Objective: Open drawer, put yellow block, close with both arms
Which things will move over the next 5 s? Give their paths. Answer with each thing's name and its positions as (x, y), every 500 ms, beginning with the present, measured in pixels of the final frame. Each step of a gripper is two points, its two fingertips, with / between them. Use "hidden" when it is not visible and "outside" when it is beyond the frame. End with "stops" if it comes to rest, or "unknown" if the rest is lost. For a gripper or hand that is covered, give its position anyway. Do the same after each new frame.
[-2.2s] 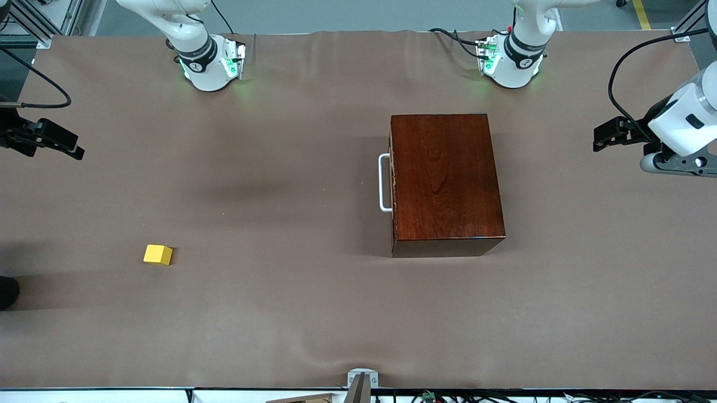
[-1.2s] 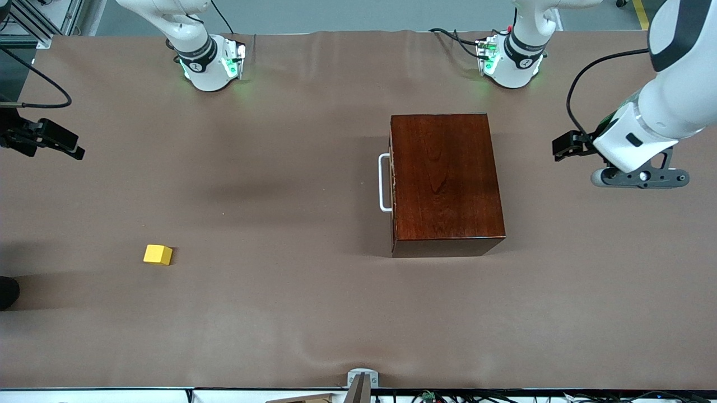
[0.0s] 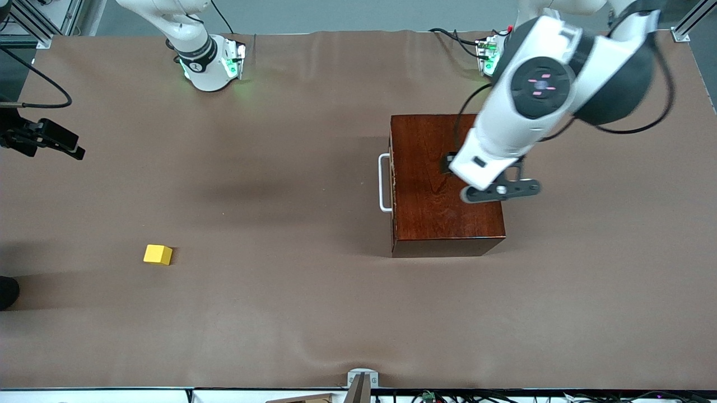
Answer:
robot's left gripper: (451, 173)/(492, 168) (387, 182)/(425, 175) (350, 192)/(386, 185) (332, 190)/(367, 180) (325, 183)/(361, 175) (335, 184)/(368, 180) (342, 186)/(375, 183) (346, 186)/(378, 183) (352, 185)/(383, 181) (352, 185)/(382, 181) (346, 186)/(376, 181)

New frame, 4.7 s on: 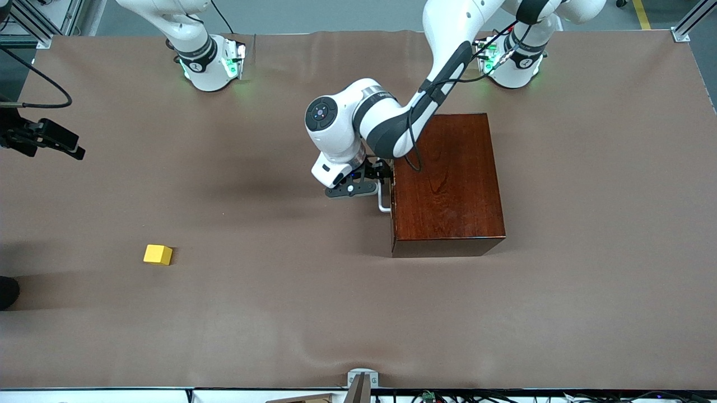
wooden drawer with white handle: (436, 185) (430, 185) (423, 185) (417, 185) (411, 185) (406, 186) (382, 186) (371, 187) stops
robot's left gripper: (350, 185)/(381, 181) (340, 187)/(371, 181) (330, 188)/(361, 183) (329, 188)/(360, 183) (326, 188)/(357, 184) (316, 189)/(347, 185) (281, 183)/(314, 184) (272, 185)/(305, 186) (291, 217)/(325, 211) (361, 242)/(393, 226) (470, 253)/(502, 233)
robot's right gripper: (37, 152)/(81, 155) (37, 152)/(81, 155) (37, 152)/(81, 155) (37, 152)/(81, 155) (37, 152)/(81, 155) (37, 152)/(81, 155) (37, 152)/(81, 155) (37, 152)/(81, 155) (37, 154)/(81, 157) (38, 172)/(81, 174) (24, 204)/(68, 203)

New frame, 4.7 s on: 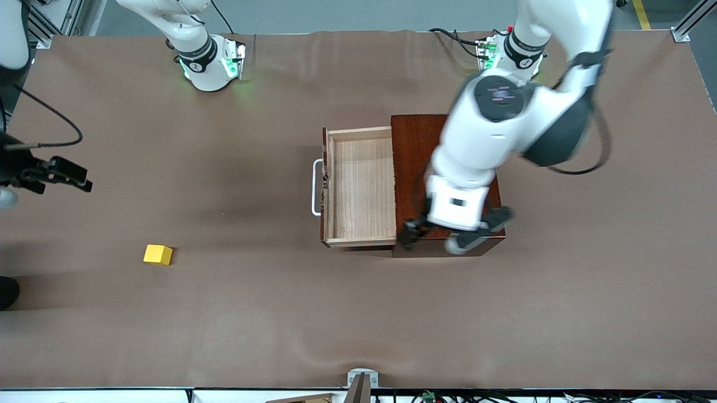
yellow block: (158, 255) (158, 255) (158, 255) (158, 255) (158, 255) (153, 257) (174, 250) (240, 227) (307, 203) (362, 197) (367, 210)
robot's left gripper: (409, 248)/(441, 229) (509, 252)/(542, 232) (562, 226)/(598, 213) (581, 185)/(623, 182) (597, 158)/(644, 160) (599, 158)/(647, 160) (591, 159)/(638, 163) stops
robot's right gripper: (44, 190)/(88, 188) (33, 217)/(76, 215) (89, 256)/(123, 257) (127, 260)/(157, 261) (141, 254)/(169, 254) (149, 255)/(166, 255) (112, 247)/(132, 246) (141, 213)/(164, 214) (292, 199)/(314, 200) (349, 205)/(370, 205) (356, 215)/(376, 215)

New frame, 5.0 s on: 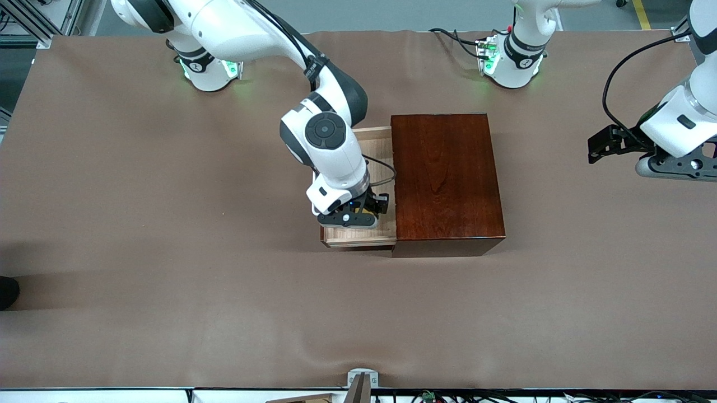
robot's left gripper: (591, 160)/(639, 164) (591, 160)/(638, 164) (586, 160)/(633, 164) (585, 167)/(631, 171) (567, 169)/(608, 169) (522, 171)/(560, 160) (450, 167)/(484, 148) (382, 176)/(410, 153) (339, 178)/(360, 153) (318, 185)/(328, 156) (311, 189)/(312, 161)
robot's right gripper: (356, 215)/(376, 215) (354, 217)/(380, 218) (346, 216)/(381, 218) (296, 202)/(335, 207) (188, 199)/(230, 202) (117, 199)/(161, 199) (52, 200)/(96, 200) (40, 185)/(84, 187) (34, 170)/(76, 176) stops

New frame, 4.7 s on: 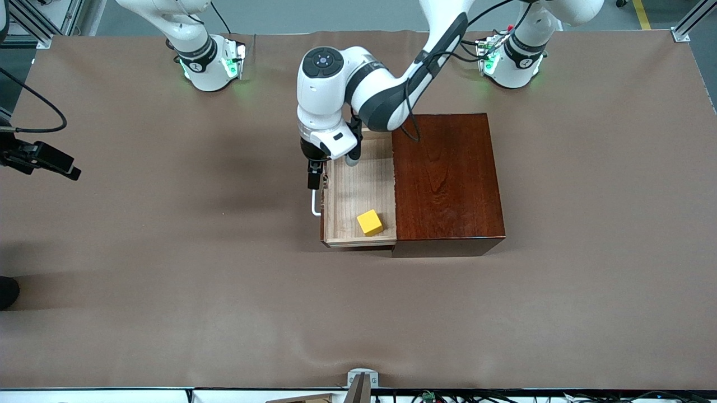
wooden drawer with white handle: (371, 187) (371, 187) (371, 187) (371, 186) (386, 186) (410, 186) (422, 185) (431, 185) stops
robot's left gripper: (313, 187)/(316, 159) (312, 190)/(313, 163) (312, 191)/(314, 163) (316, 189)/(318, 161) (333, 193)/(333, 163) (356, 201)/(355, 170) (376, 203)/(375, 173) (391, 208)/(389, 177) (385, 210)/(387, 177) (455, 240)/(459, 202) (512, 237)/(522, 200)

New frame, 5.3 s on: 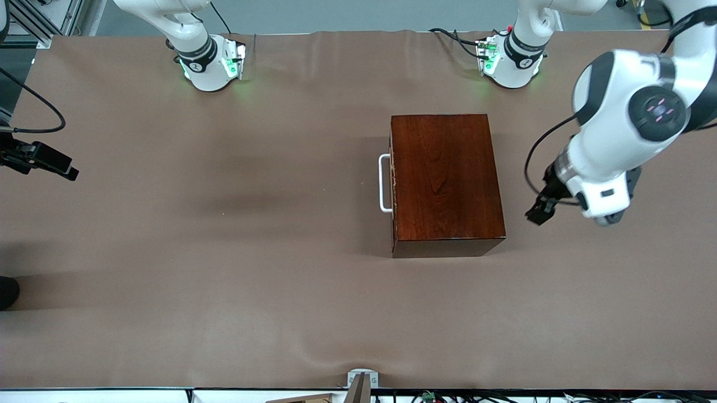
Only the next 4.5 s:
robot's left gripper: (531, 215)/(547, 182) (573, 183)/(596, 157) (597, 162)/(631, 149) (610, 155)/(650, 148) (604, 139)/(651, 140) (605, 136)/(652, 139) (599, 134)/(646, 137) stops

